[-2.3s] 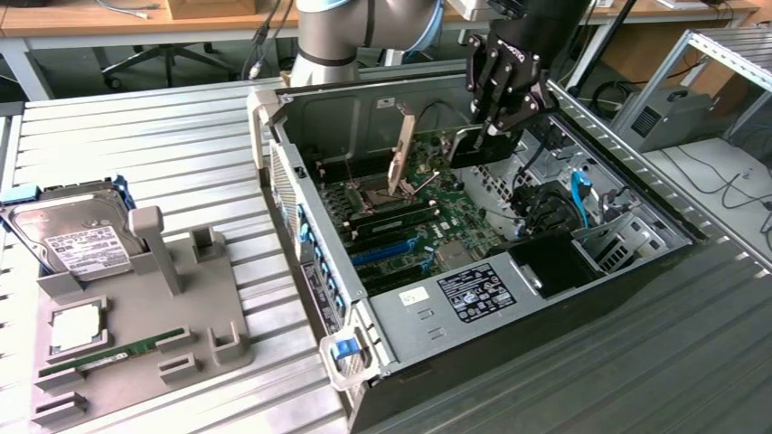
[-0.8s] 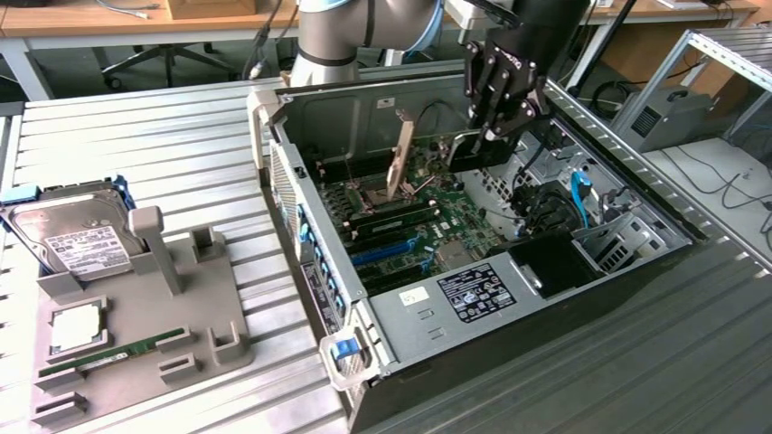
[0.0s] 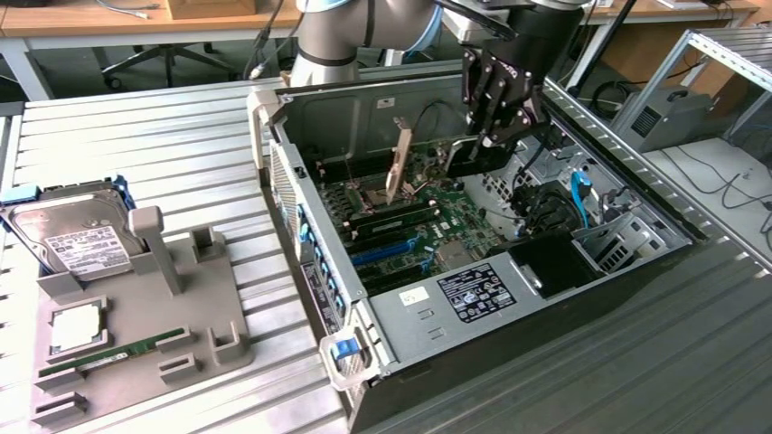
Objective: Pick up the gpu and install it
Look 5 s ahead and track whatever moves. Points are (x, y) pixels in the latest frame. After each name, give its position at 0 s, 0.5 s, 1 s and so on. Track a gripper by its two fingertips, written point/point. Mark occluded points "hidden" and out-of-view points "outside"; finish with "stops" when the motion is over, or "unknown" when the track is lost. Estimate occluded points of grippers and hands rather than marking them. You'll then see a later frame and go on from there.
graphics card with metal bracket: (445, 160) (437, 172) (429, 181) (417, 196) (411, 203) (409, 206) (408, 208) (409, 211) (409, 214) (406, 218) (403, 221)
gripper: (473, 159)/(469, 153) (463, 171)/(460, 164) (455, 180)/(451, 174) (440, 194)/(436, 188) (434, 201)/(431, 195) (432, 205)/(428, 199) (431, 207)/(427, 201) (432, 210)/(428, 204) (430, 213)/(426, 207) (427, 216)/(423, 210) (424, 220)/(420, 214)

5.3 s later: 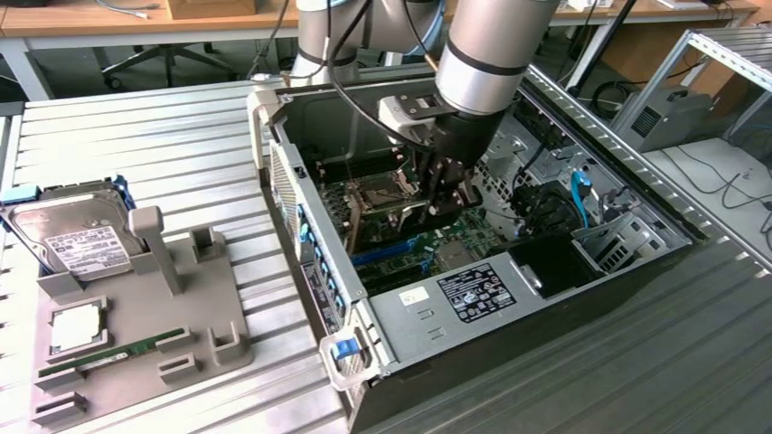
graphics card with metal bracket: (402, 223) (399, 225) (395, 227) (391, 229) (389, 230) (388, 230) (386, 231) stops
gripper: (422, 222)/(419, 216) (419, 223)/(416, 217) (415, 226)/(411, 220) (410, 229)/(407, 223) (409, 230)/(405, 224) (407, 230)/(403, 224) (405, 231)/(401, 225) stops

